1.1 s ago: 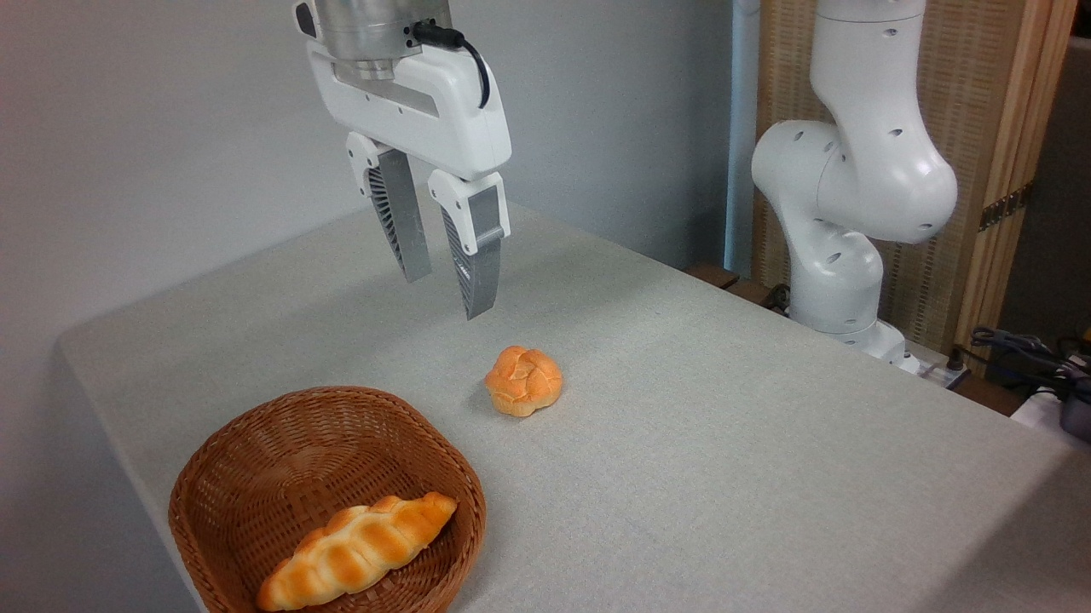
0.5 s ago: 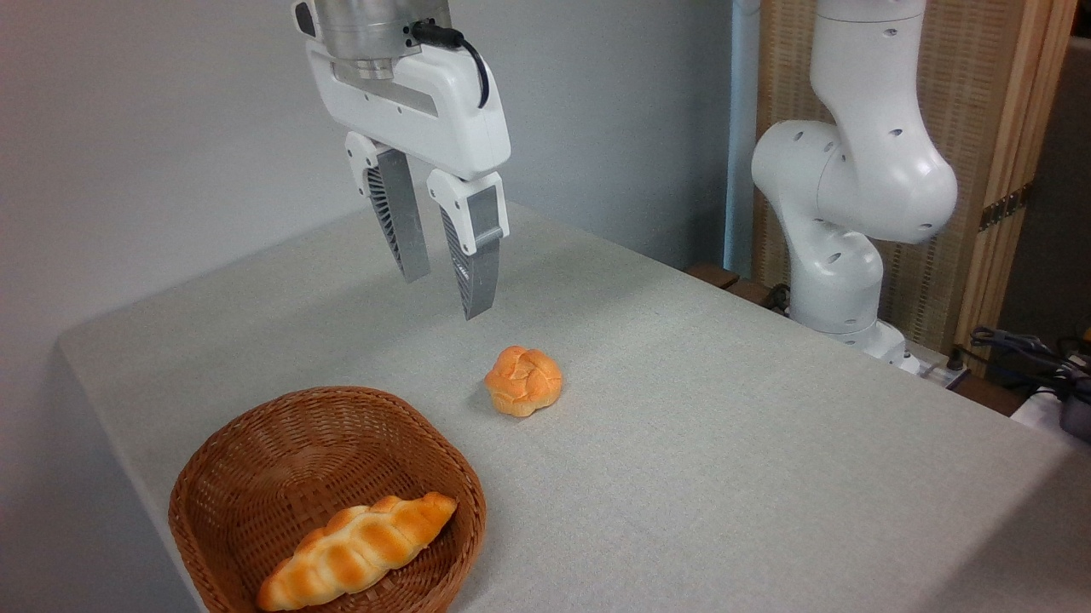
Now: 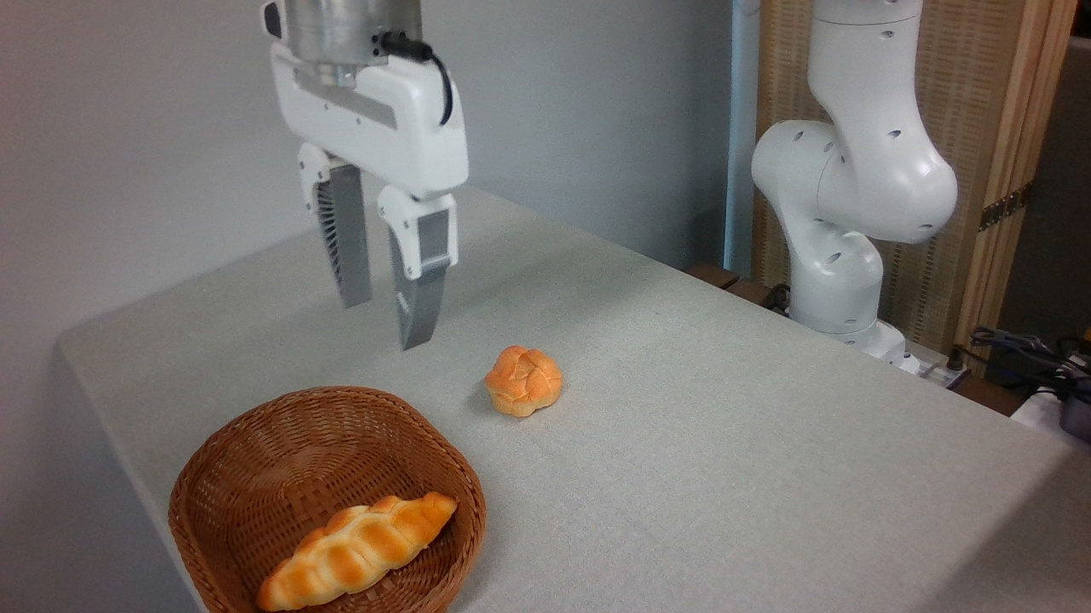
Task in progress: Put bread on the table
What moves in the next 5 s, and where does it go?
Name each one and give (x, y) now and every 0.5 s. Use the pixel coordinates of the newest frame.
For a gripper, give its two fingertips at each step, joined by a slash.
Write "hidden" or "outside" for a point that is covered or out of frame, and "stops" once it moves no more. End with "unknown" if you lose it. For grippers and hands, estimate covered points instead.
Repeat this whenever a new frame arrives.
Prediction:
long ridged golden bread: (356, 552) (356, 552) (356, 552) (356, 552) (355, 553) (356, 534) (358, 501) (358, 417) (539, 359) (606, 397) (624, 423)
robot gripper: (356, 305)/(413, 347) (317, 412)/(369, 461) (317, 501)/(365, 558) (321, 545)/(368, 603) (322, 551)/(360, 597) (325, 534)/(357, 570) (331, 501)/(358, 530) (322, 412)/(361, 441) (503, 361)/(537, 385) (574, 405)/(606, 427) (587, 425)/(628, 451)

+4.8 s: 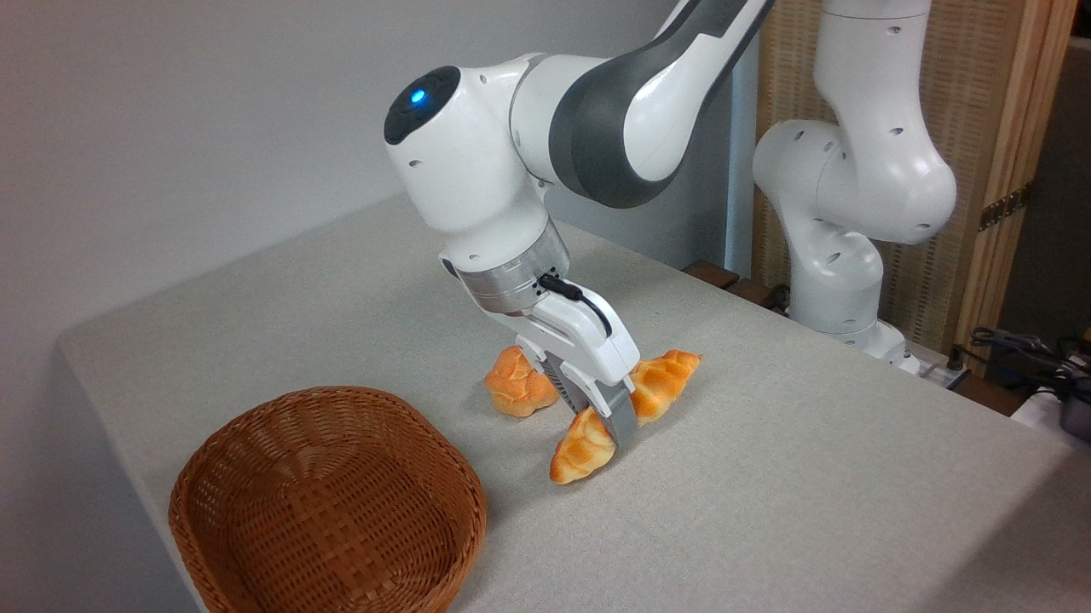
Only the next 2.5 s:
long ridged golden bread: (622, 415) (626, 434) stops
robot gripper: (592, 427)/(624, 450) (581, 422)/(634, 453) (491, 381)/(552, 417) (446, 327)/(511, 366) (415, 297)/(480, 337) (409, 300)/(472, 341)

